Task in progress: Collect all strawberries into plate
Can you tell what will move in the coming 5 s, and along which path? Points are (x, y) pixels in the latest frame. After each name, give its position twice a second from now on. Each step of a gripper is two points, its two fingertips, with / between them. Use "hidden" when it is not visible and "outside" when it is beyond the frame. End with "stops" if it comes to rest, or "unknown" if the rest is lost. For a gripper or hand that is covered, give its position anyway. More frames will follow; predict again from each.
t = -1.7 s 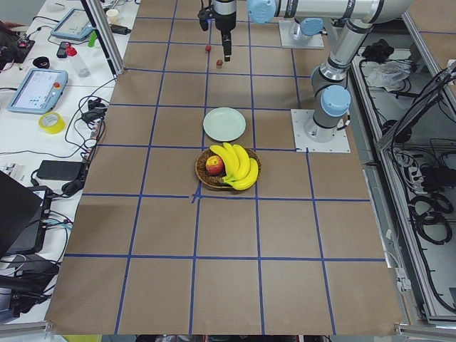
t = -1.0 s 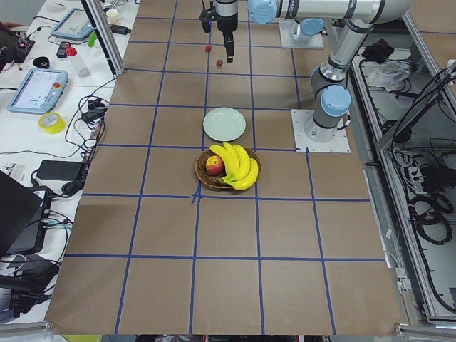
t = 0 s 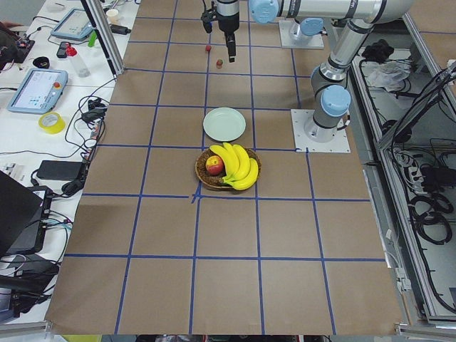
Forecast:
red strawberry: (219, 63) (219, 63) (219, 63) (219, 63) (219, 63) (219, 63) (219, 63) (219, 63) (217, 61) (215, 72) (213, 83)
robot's right gripper: outside outside outside (210, 7)/outside (215, 36)/(219, 27) (217, 61)/(222, 52) (218, 65)/(222, 58) (217, 67)/(220, 61) (215, 65)/(217, 62) (213, 72)/(215, 69) (211, 85)/(213, 83)

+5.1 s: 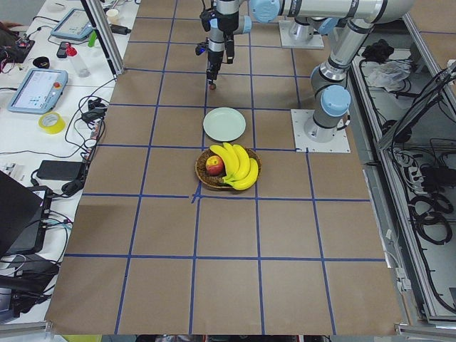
red strawberry: hidden hidden (208, 48) hidden hidden hidden hidden hidden hidden (224, 83) (222, 83)
robot's left gripper: (230, 65)/(228, 52) (229, 66)/(227, 53) (226, 68)/(225, 56) (225, 71)/(223, 59) (224, 74)/(223, 62) (222, 77)/(220, 65) (222, 86)/(219, 73) (223, 86)/(220, 73) (223, 85)/(220, 72) (227, 83)/(224, 71) (229, 84)/(226, 72)
robot's right gripper: (211, 86)/(213, 82) (207, 73)/(212, 64) (199, 52)/(202, 43) (201, 47)/(200, 37) (207, 54)/(205, 45) (207, 55)/(206, 48) (207, 52)/(206, 48) (213, 64)/(213, 60) (222, 80)/(223, 77) (224, 85)/(225, 82) (217, 80)/(219, 72)

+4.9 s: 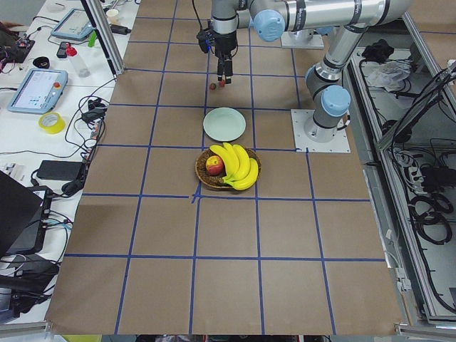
robot's right gripper: (220, 82)/(221, 75) (207, 66)/(209, 56) (200, 39)/(203, 30) (209, 32)/(210, 22) (220, 35)/(221, 27) (226, 40)/(226, 32) (227, 39)/(227, 36) (219, 43)/(220, 40) (215, 65)/(216, 63) (218, 78)/(219, 75) (218, 75)/(221, 70)

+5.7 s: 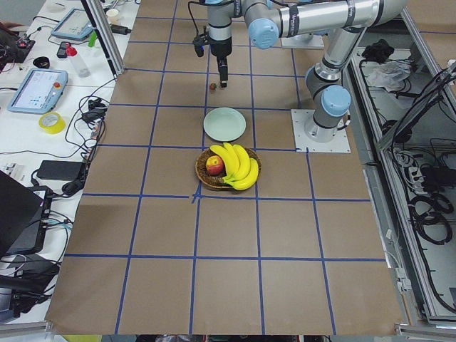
robot's left gripper: (224, 88)/(222, 75) (224, 88)/(221, 74) (224, 88)/(222, 74) (225, 87)/(223, 74) (216, 87)/(214, 72) (204, 85)/(203, 70) (203, 90)/(203, 75) (207, 94)/(208, 81) (210, 96)/(211, 83) stops
robot's right gripper: (217, 42)/(221, 33) (223, 6)/outside outside outside outside outside outside stops

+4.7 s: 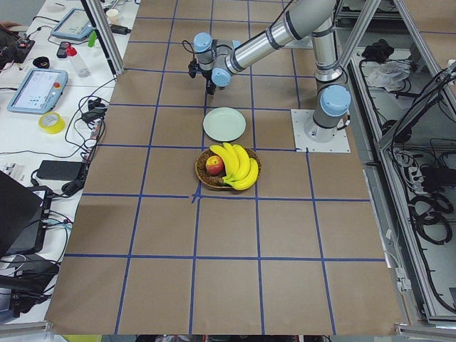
red strawberry: (212, 86) (212, 86) hidden hidden hidden (232, 128) (234, 128) stops
robot's left gripper: (212, 95)/(213, 83) (212, 92)/(213, 86) (201, 87)/(202, 82) (201, 108)/(201, 103) (216, 128)/(216, 123) (222, 131)/(221, 123) (213, 120)/(212, 104) (207, 90)/(208, 76) (213, 87)/(216, 74) (217, 90)/(222, 77) (218, 92)/(225, 79)

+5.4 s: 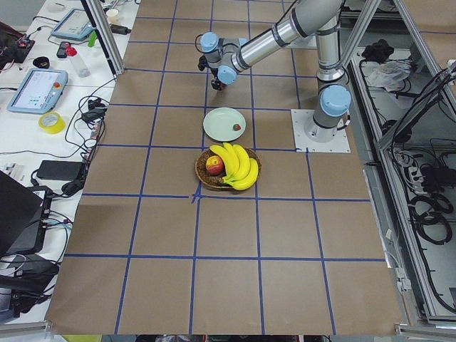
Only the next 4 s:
red strawberry: (222, 83) hidden hidden hidden hidden hidden hidden (219, 133) (219, 133)
robot's left gripper: (220, 90)/(226, 78) (223, 88)/(225, 82) (218, 83)/(220, 78) (205, 97)/(207, 91) (210, 123)/(212, 116) (218, 128)/(219, 121) (217, 129)/(219, 114) (214, 113)/(216, 97) (214, 89)/(217, 74)

